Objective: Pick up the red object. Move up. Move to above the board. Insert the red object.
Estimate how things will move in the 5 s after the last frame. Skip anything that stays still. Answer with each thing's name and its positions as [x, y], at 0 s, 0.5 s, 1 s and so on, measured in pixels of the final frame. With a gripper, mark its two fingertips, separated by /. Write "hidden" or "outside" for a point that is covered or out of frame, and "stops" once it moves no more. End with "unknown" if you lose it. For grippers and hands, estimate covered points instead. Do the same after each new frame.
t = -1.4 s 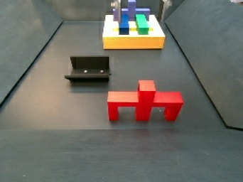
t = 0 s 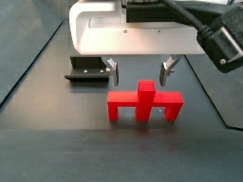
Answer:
red three-legged block: [145, 100] [145, 100] [145, 100] [146, 100] [148, 100] [149, 100] [146, 98] [146, 84] [150, 51] [152, 11] hidden
gripper: [117, 81]/[159, 82] [120, 89]/[160, 90] [122, 91]/[161, 91] [123, 91]/[162, 91] [137, 91]/[154, 91] [138, 92]/[156, 91] [137, 90]/[155, 90] [137, 74]/[157, 74] [145, 9]/[173, 9] outside outside

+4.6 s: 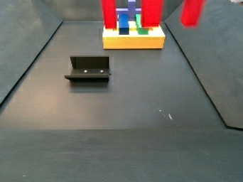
red three-legged block: [153, 3] hidden hidden hidden hidden [131, 2] [133, 6] [132, 8] [132, 11] [133, 15] [133, 16]
gripper: outside outside outside outside outside outside outside outside outside [126, 5]/[137, 5] [129, 7]/[139, 7]

